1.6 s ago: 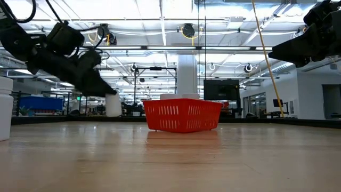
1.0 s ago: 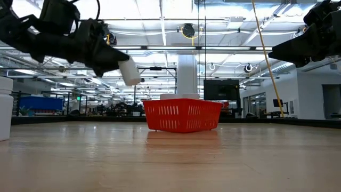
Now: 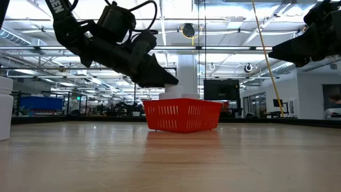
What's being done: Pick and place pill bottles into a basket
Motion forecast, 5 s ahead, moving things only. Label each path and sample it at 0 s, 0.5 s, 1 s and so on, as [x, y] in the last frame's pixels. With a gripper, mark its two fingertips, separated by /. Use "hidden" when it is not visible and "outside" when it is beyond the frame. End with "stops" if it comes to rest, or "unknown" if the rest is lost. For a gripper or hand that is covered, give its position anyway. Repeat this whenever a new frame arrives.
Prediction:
white pill bottle: [174, 97] [174, 102] [174, 107] [174, 111] stops
robot's left gripper: [177, 84]/[178, 82] [176, 88]/[176, 85] [176, 87]/[176, 85] [174, 90]/[175, 88] [171, 83]/[170, 82] [134, 62]/[134, 62] [53, 38]/[52, 38] [44, 37]/[30, 31] [47, 60]/outside [36, 79]/outside [36, 99]/outside

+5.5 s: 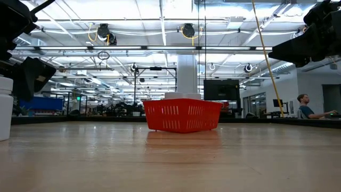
white pill bottle: [0, 109] [12, 107] [83, 72] [127, 47] [140, 32] [152, 27] [173, 50] [194, 74] [202, 91] [202, 103] [200, 110]
robot's left gripper: [30, 97]/outside [35, 93]/[5, 87] [94, 60]/[81, 56] [132, 38]/[126, 32] [144, 22]/[139, 15] [155, 19]/[151, 11] [197, 44]/[198, 39] [205, 71]/[208, 68] [205, 75]/[207, 72] [204, 85]/[205, 83] [206, 94]/[208, 94]

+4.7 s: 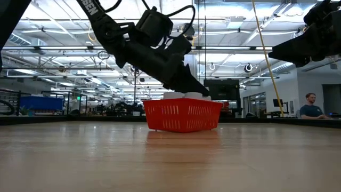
robot's left gripper: [207, 94]/[208, 94] [206, 95]/[208, 93] [198, 67]/[200, 65] [154, 68]/[154, 68] [102, 70]/[102, 70] [92, 64]/[92, 63] [83, 50]/[83, 50] [80, 50]/[79, 49] [79, 57]/[79, 57] [82, 52]/[80, 50] [75, 47]/[71, 44]

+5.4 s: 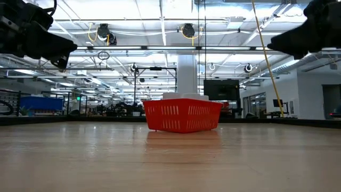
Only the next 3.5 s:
robot's right gripper: [271, 44]/[268, 49] [269, 45]/[265, 52] [268, 51]/[263, 56] stops

